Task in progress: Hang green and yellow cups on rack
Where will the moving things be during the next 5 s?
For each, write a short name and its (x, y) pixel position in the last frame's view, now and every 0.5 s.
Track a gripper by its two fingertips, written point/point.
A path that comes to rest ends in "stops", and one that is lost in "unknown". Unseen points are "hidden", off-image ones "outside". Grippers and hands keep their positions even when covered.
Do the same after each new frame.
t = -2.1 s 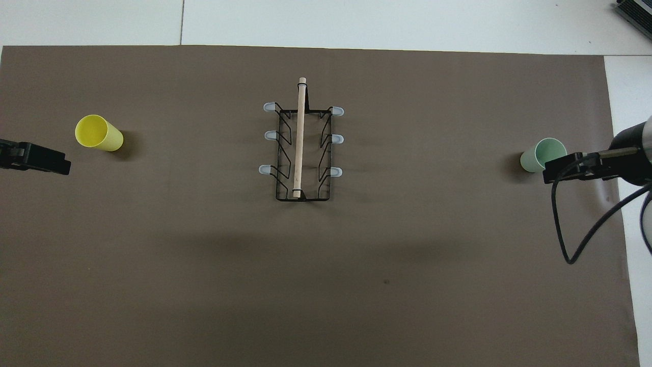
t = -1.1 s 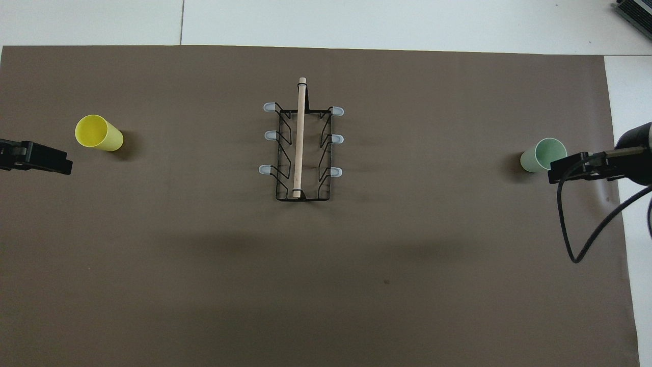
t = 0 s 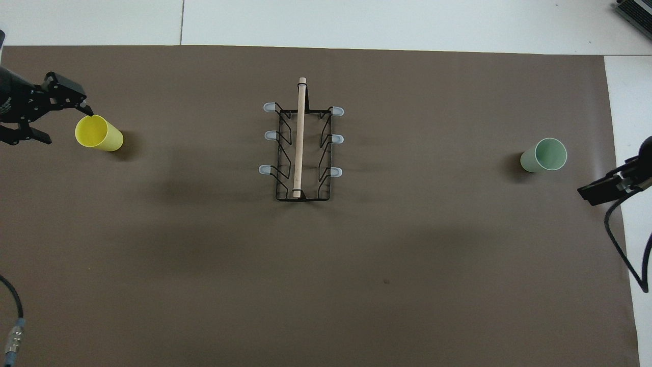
yellow cup: (99, 134) (99, 134) (99, 134) (99, 134) (99, 134) (99, 134) (101, 132) (107, 126) (104, 114) (83, 94) (65, 83)
robot's left gripper: (86, 112)/(47, 139) (93, 103)/(68, 135) (68, 98)/(50, 132) (70, 106)/(69, 142) (66, 116)/(73, 151) (87, 125)/(104, 155) (93, 121)/(114, 148) (104, 116)/(123, 144) (107, 109)/(122, 130) (80, 82)/(96, 108) (60, 64)/(72, 97)
robot's right gripper: (631, 166)/(586, 193) (629, 138)/(594, 181) (582, 142)/(555, 184) (537, 143)/(521, 182) (528, 145)/(513, 182) (527, 163)/(521, 200) (529, 156)/(528, 194) (524, 149)/(526, 186) (520, 142)/(524, 179) (528, 135)/(535, 172) (507, 135)/(520, 170)

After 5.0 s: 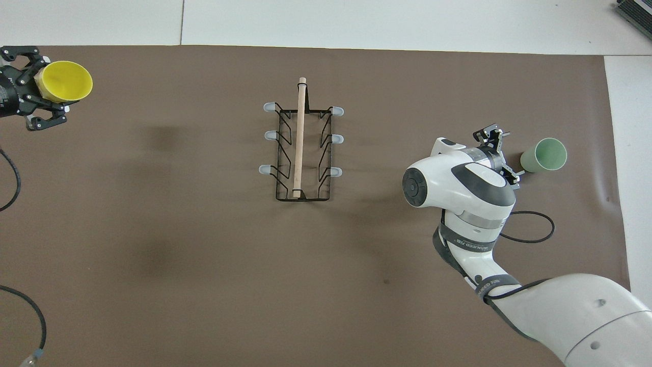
yellow cup: (63, 83) (102, 88) (166, 113) (219, 137) (245, 152) (255, 161) (264, 168) (269, 172) stops
green cup: (544, 155) (544, 155) (544, 155) (548, 154) (550, 156) (549, 159) (553, 161) (557, 161) stops
robot's left gripper: (60, 65)/(72, 97) (99, 65)/(96, 98) (175, 94)/(155, 118) (226, 123)/(201, 141) (252, 132)/(227, 147) (262, 144)/(237, 157) (271, 152)/(247, 165) (277, 148)/(241, 167) (270, 122)/(233, 144) (239, 88)/(202, 112) (195, 85)/(152, 102)
robot's right gripper: (508, 135)/(521, 170) (490, 141)/(510, 169) (501, 138)/(524, 165) (510, 136)/(534, 163) (518, 145)/(537, 175) (521, 152)/(539, 182) (532, 155)/(549, 186) (541, 149)/(560, 180) (548, 147)/(566, 173) (549, 148)/(561, 168) (554, 151)/(558, 175)

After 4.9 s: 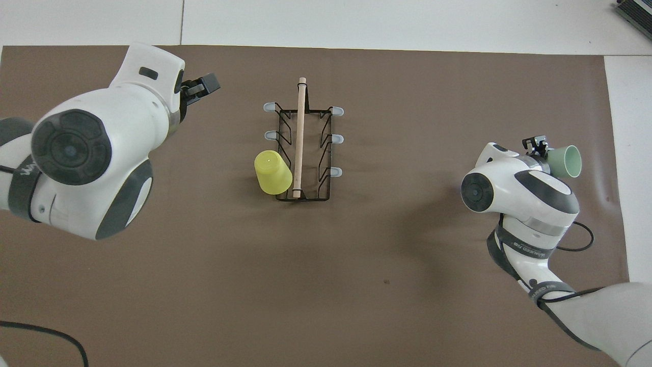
green cup: (561, 161) hidden (513, 151) (456, 131) (393, 114) (369, 128) (363, 138) (349, 144) (344, 153) (338, 162) (332, 171)
robot's left gripper: (204, 83)/(162, 102) (154, 104)/(106, 112) (111, 139)/(61, 139) (81, 153)/(27, 149) (75, 163)/(20, 159) (77, 166)/(22, 162) stops
robot's right gripper: (552, 149)/(559, 173) (544, 160)/(539, 184) (512, 141)/(497, 164) (444, 114)/(425, 133) (386, 95)/(362, 109) (368, 112)/(346, 124) (362, 121)/(340, 135) (348, 126)/(327, 140) (345, 136)/(324, 147) (336, 147)/(315, 160) (335, 153)/(316, 167)

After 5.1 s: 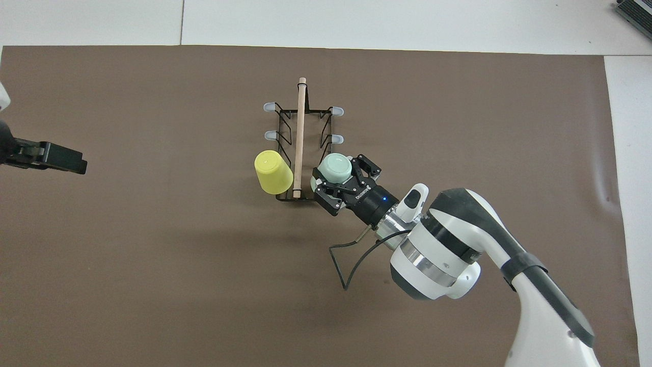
robot's right gripper: (332, 155)/(313, 169) (325, 158)/(309, 173) (334, 162)/(311, 181) (348, 162)/(318, 181) (353, 175)/(322, 192) (374, 187)/(337, 201) (402, 172)/(364, 192) (423, 150)/(387, 177) (440, 134)/(403, 162) stops

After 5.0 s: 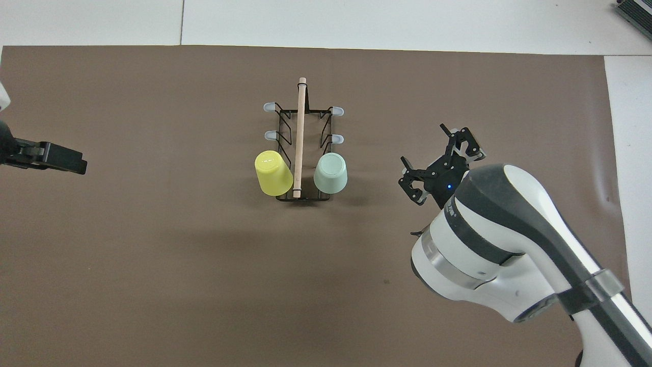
robot's right gripper: (439, 133)/(403, 162) (431, 147)/(393, 169) (447, 138)/(407, 159) (455, 135)/(415, 155) (466, 124)/(427, 150) (468, 103)/(433, 135) (449, 105)/(416, 137) (460, 121)/(429, 149) (501, 114)/(468, 139) (574, 128)/(539, 150) (575, 152)/(532, 164)

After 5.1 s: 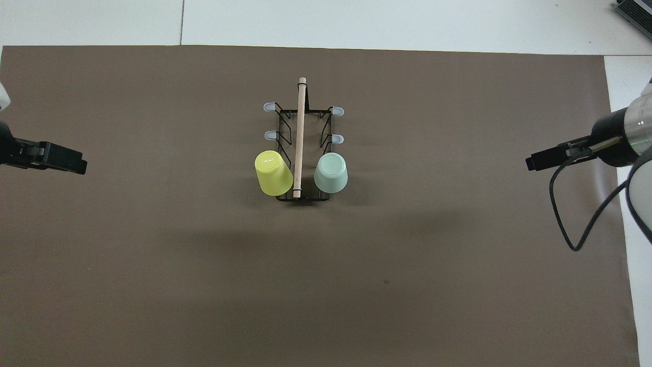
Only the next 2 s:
robot's right gripper: (575, 155)/(530, 165) (583, 163)/(534, 168) (581, 167)/(531, 167) (584, 166)/(534, 165) (573, 166)/(523, 167)

